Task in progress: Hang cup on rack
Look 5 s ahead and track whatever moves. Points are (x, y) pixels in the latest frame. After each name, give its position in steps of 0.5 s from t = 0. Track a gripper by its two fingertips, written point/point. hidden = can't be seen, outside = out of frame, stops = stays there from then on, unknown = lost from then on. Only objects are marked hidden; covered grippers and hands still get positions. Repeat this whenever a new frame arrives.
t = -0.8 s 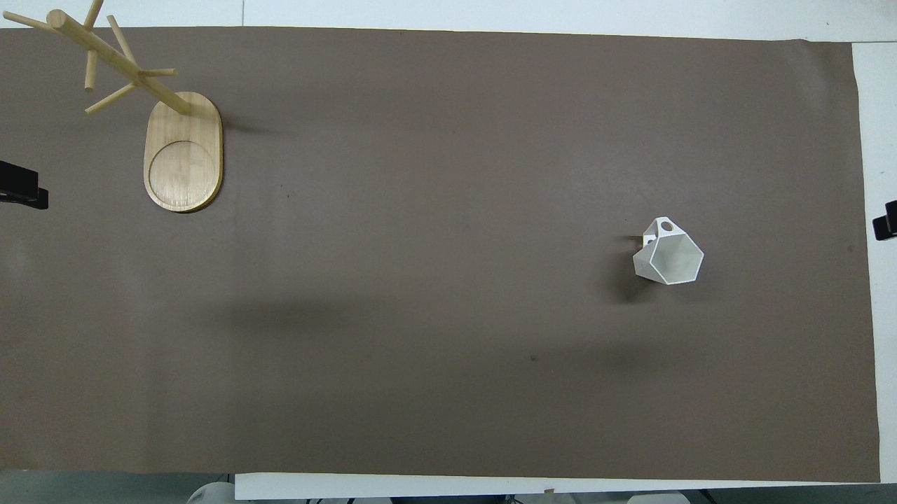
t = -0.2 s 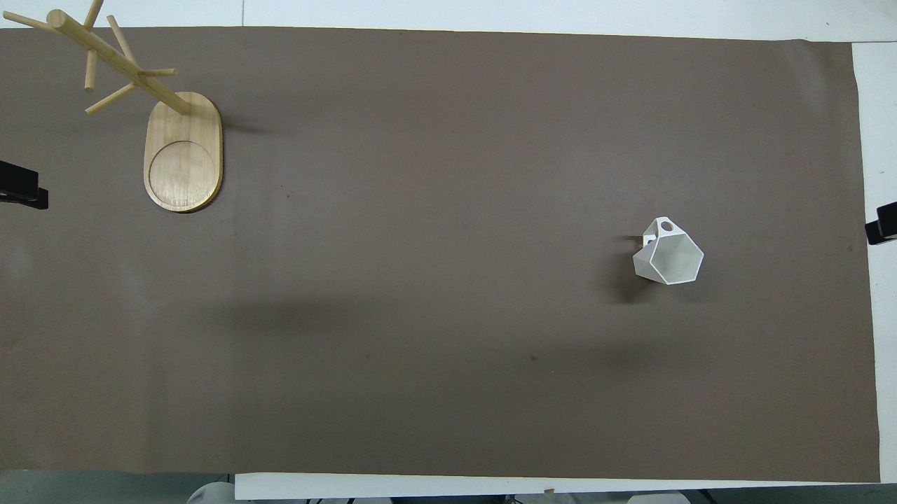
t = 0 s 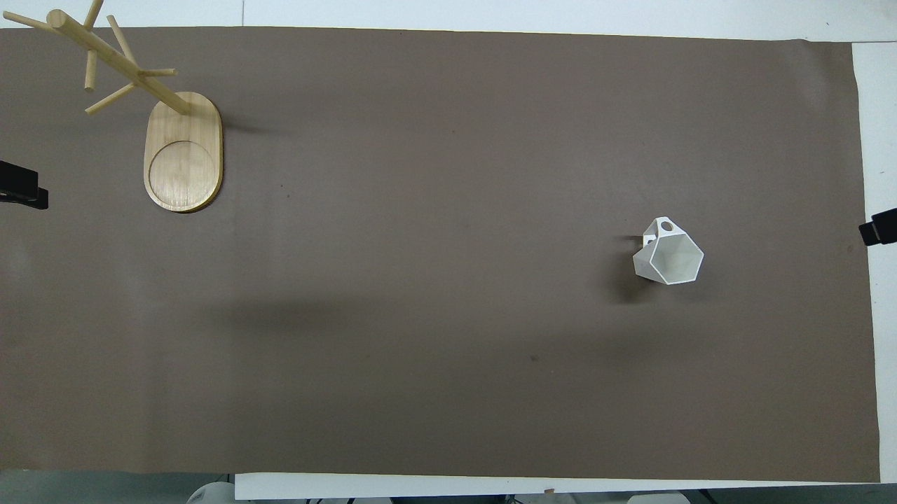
white hexagonal cup: (669, 253) (669, 253) (669, 253) (669, 253) (669, 253) (669, 253) (668, 253) (660, 251) (623, 228) (515, 177) (439, 191)
robot's left gripper: (35, 199)/outside (35, 199)/outside (35, 199)/outside (35, 199)/outside (35, 199)/outside (34, 198)/outside (34, 198)/outside (34, 198)/outside (48, 179)/outside (273, 162)/(196, 171) (391, 156)/(324, 171)
robot's right gripper: outside/(870, 231) (884, 191)/(852, 244) (779, 211)/(778, 267) (706, 232)/(704, 284) (686, 232)/(684, 282) (664, 231)/(665, 282) (649, 233)/(649, 283) (636, 240)/(636, 280) (595, 210)/(595, 253) (489, 161)/(482, 207) (406, 182)/(392, 228)

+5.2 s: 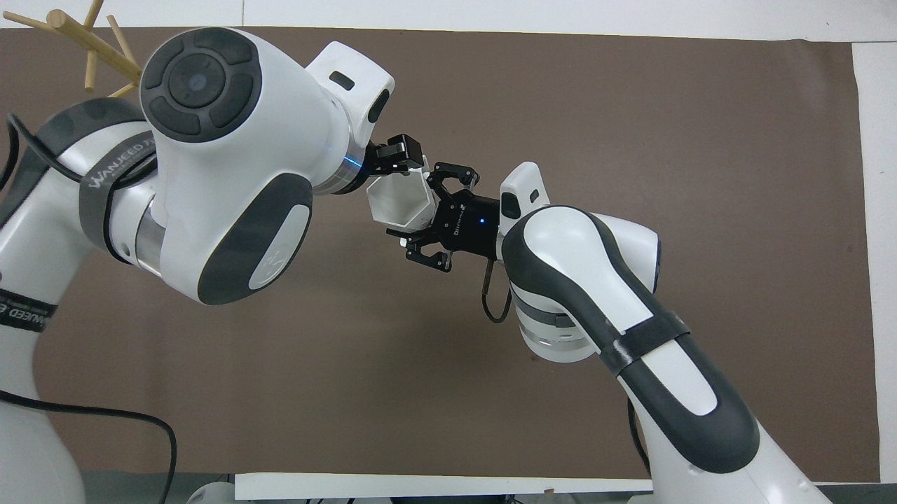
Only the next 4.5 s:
white hexagonal cup: (402, 197) (407, 188) (408, 184) (394, 167) (345, 123) (242, 56) (194, 63) (199, 97) (173, 102) (175, 97)
robot's left gripper: (398, 166)/(334, 180) (398, 199)/(344, 214) (377, 192)/(375, 193) (372, 186)/(370, 187) (318, 136)/(317, 138) (219, 81)/(218, 84) (180, 91)/(179, 94) (183, 122)/(183, 124) (128, 111)/(123, 134) (110, 110)/(86, 165)
robot's right gripper: (404, 183)/(389, 228) (406, 176)/(391, 221) (406, 172)/(390, 218) (411, 161)/(391, 219) (475, 133)/(464, 196) (671, 127)/(673, 192) (824, 159)/(784, 217) outside/(826, 241) outside/(835, 239) outside/(842, 240)

